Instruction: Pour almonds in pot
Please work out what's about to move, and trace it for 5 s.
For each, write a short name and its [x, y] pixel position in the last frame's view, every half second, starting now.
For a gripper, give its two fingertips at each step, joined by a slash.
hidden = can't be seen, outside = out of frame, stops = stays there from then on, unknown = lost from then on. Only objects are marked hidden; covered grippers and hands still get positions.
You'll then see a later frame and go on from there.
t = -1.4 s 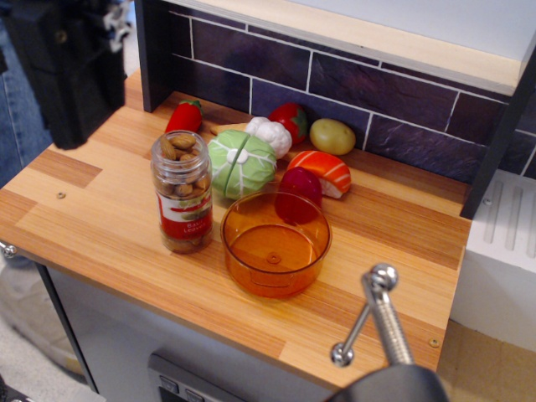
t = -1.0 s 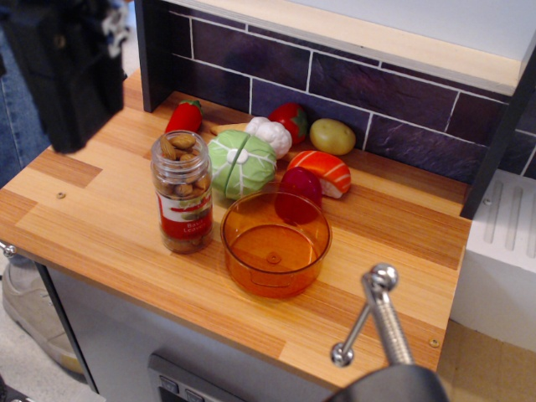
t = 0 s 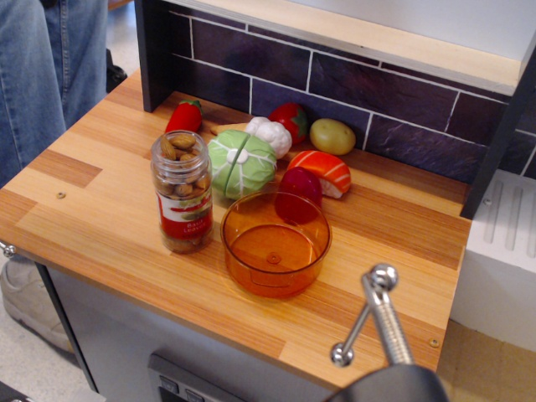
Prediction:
clear jar of almonds: [183, 193] [183, 193] [185, 193] [189, 193] [234, 204] [235, 213] [255, 226] [257, 166] [275, 128] [289, 110] [302, 112]
orange transparent pot: [276, 244] [276, 244] [276, 244] [276, 244] [312, 255] [317, 256] [338, 260] [342, 261] stops
green toy cabbage: [240, 164] [240, 164] [240, 164] [240, 164] [283, 176] stops
orange toy salmon sushi: [320, 173] [320, 173] [320, 173] [320, 173] [331, 170] stops
dark magenta toy vegetable: [298, 195] [298, 195] [298, 195] [298, 195] [334, 205] [337, 205] stops
black robot gripper: outside outside [38, 127]/[95, 88] [129, 169]/[178, 128] [195, 210]/[243, 164] [194, 233]/[245, 186] [224, 248]/[273, 203] [227, 191]/[273, 148] [248, 153]/[288, 113] [264, 131]/[299, 94] [275, 127]/[308, 91]

